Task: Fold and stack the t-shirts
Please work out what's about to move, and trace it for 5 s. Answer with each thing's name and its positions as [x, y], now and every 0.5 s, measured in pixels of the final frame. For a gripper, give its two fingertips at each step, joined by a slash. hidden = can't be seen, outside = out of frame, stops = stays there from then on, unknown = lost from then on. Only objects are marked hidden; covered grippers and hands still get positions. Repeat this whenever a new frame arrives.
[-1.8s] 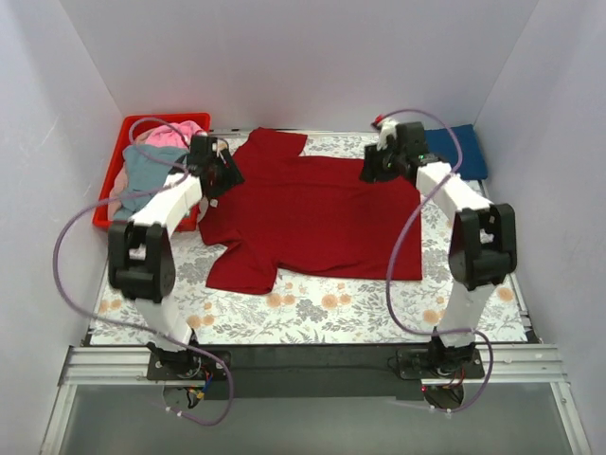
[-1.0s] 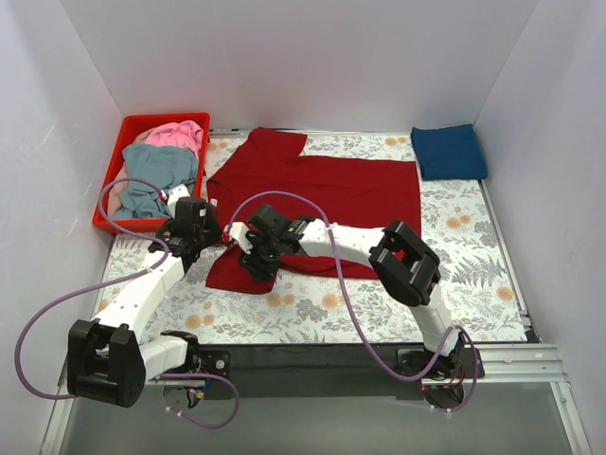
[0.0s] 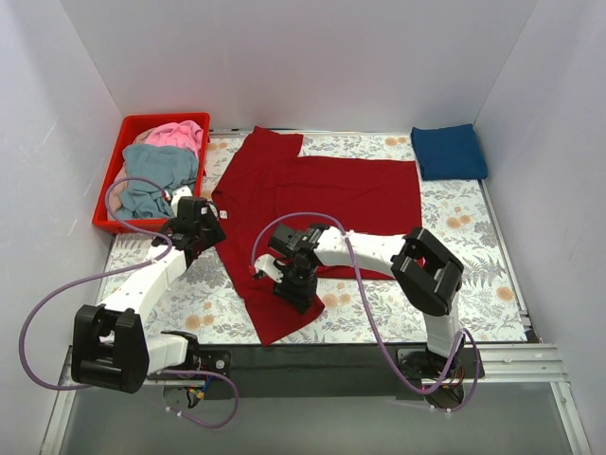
robot's left gripper: [203, 242]/[219, 234] [230, 251]/[244, 246] [216, 251]/[228, 245] [228, 252]/[245, 246] [315, 236]/[330, 239] [349, 253]/[356, 257] [358, 255]/[360, 256] [368, 272]/[368, 272] [366, 300]/[368, 303] [359, 282]/[363, 286] [277, 237]/[282, 238]
robot's right gripper: [300, 313]/[302, 302] [354, 252]/[365, 246] [389, 244]/[401, 246] [396, 231]/[408, 233] [402, 220]/[418, 222] [398, 225]/[414, 225] [392, 232]/[407, 232] [397, 230]/[412, 231] [413, 232]/[431, 235] [407, 251]/[422, 255] [405, 251]/[419, 253]

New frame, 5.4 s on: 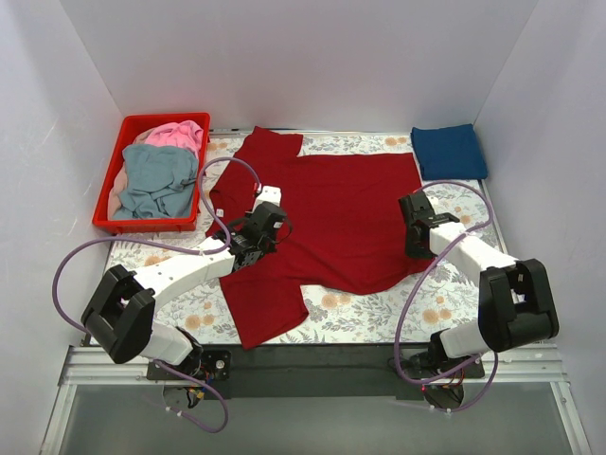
robot's left gripper: [263, 237]/[268, 237] [256, 234]/[261, 234] [249, 234]/[255, 235] [228, 259]/[232, 258] [220, 269]/[223, 268] [219, 269]/[221, 268] [219, 269]/[221, 267] [219, 269]/[221, 267] [219, 269]/[221, 267] [213, 261]/[216, 258] [215, 271]/[223, 265]
robot's right gripper: [416, 255]/[422, 256] [429, 263]/[430, 263] [419, 282]/[436, 287] [410, 252]/[429, 258] [422, 251]/[438, 260] [427, 240]/[443, 248] [418, 230]/[434, 236] [398, 210]/[412, 214] [399, 195]/[413, 199] [397, 204]/[413, 207] [391, 240]/[409, 241]

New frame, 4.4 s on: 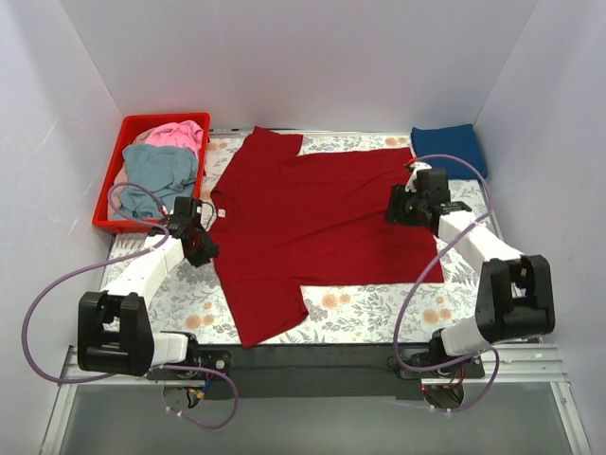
dark red t-shirt: [319, 227] [319, 227] [319, 227] [319, 227] [319, 227] [319, 227] [319, 227] [319, 228] [320, 229] [320, 226] [319, 207]
robot's left gripper: [211, 260]/[215, 257] [218, 276]/[226, 271] [218, 286]/[226, 281] [221, 286]/[223, 285] [222, 286]/[222, 286] [223, 285]/[223, 285] [223, 285]/[223, 285] [223, 285]/[223, 285] [224, 284]/[224, 284] [224, 270]/[224, 270] [227, 237]/[227, 237]
robot's right gripper: [385, 217]/[402, 218] [392, 238]/[410, 238] [393, 245]/[411, 245] [398, 247]/[418, 248] [419, 261]/[442, 269] [435, 279]/[447, 286] [434, 278]/[445, 285] [436, 278]/[443, 282] [443, 283]/[443, 283] [447, 275]/[447, 275] [445, 240]/[445, 240]

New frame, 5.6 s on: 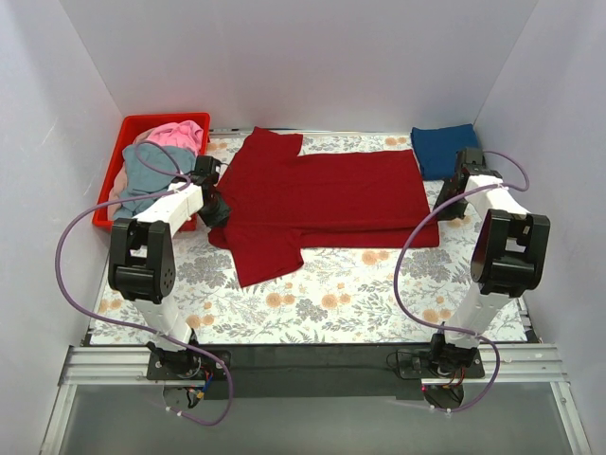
robot's left gripper: [224, 225]/[224, 225] [223, 224]/[223, 224] [223, 224]/[224, 224] [219, 217]/[229, 211] [245, 268]/[259, 265] [251, 273]/[254, 273] [262, 221]/[262, 221] [270, 177]/[270, 177] [275, 162]/[277, 162] [243, 190]/[256, 187] [215, 223]/[227, 219]
robot's right gripper: [438, 218]/[438, 218] [433, 214]/[433, 214] [427, 214]/[433, 216] [420, 200]/[441, 208] [385, 236]/[407, 239] [376, 243]/[397, 245] [376, 245]/[396, 247] [378, 243]/[398, 244] [380, 243]/[400, 244] [393, 229]/[414, 234] [407, 221]/[420, 228]

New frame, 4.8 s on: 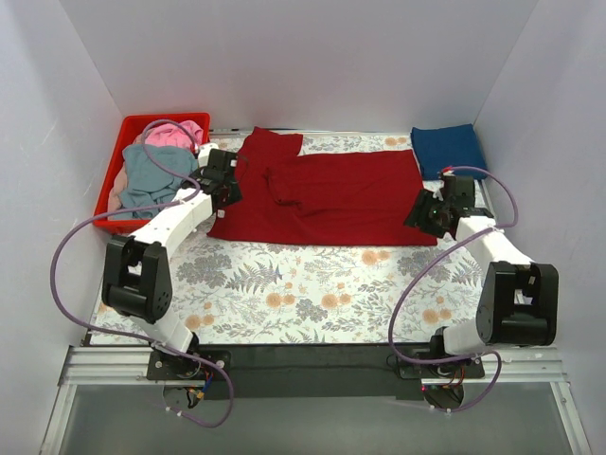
dark red t-shirt: [321, 193] [321, 193] [320, 202] [318, 213] [318, 214] [316, 218] stops
robot's left gripper: [218, 202]/[231, 197] [218, 229]/[223, 228] [213, 247]/[214, 247] [213, 258]/[221, 254] [236, 236]/[240, 234] [218, 256]/[221, 254] [219, 254]/[226, 249] [236, 246]/[244, 243] [233, 253]/[240, 250] stops
robot's right gripper: [404, 221]/[421, 228] [406, 225]/[418, 232] [417, 238]/[428, 248] [400, 237]/[415, 243] [397, 227]/[411, 233] [410, 228]/[423, 236] [383, 225]/[397, 228] [303, 226]/[312, 220] [292, 238]/[298, 234] [292, 236]/[292, 236] [295, 231]/[295, 231]

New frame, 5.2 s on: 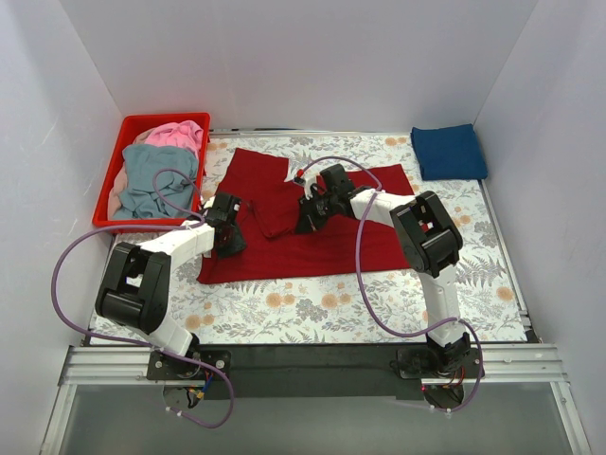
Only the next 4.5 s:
robot's left gripper: [232, 253]/[240, 250] [232, 253]/[239, 250] [232, 249]/[246, 242] [255, 239]/[269, 228] [266, 233]/[276, 223] [277, 216]/[277, 216] [286, 202]/[286, 202] [297, 200]/[303, 197] [267, 187]/[269, 186] [252, 202]/[253, 201]
robot's right gripper: [295, 231]/[295, 231] [295, 226]/[296, 225] [296, 218]/[307, 209] [321, 230]/[337, 219] [329, 237]/[346, 227] [332, 235]/[350, 225] [337, 238]/[354, 228] [331, 238]/[348, 229] [293, 209]/[304, 207] [281, 216]/[291, 215]

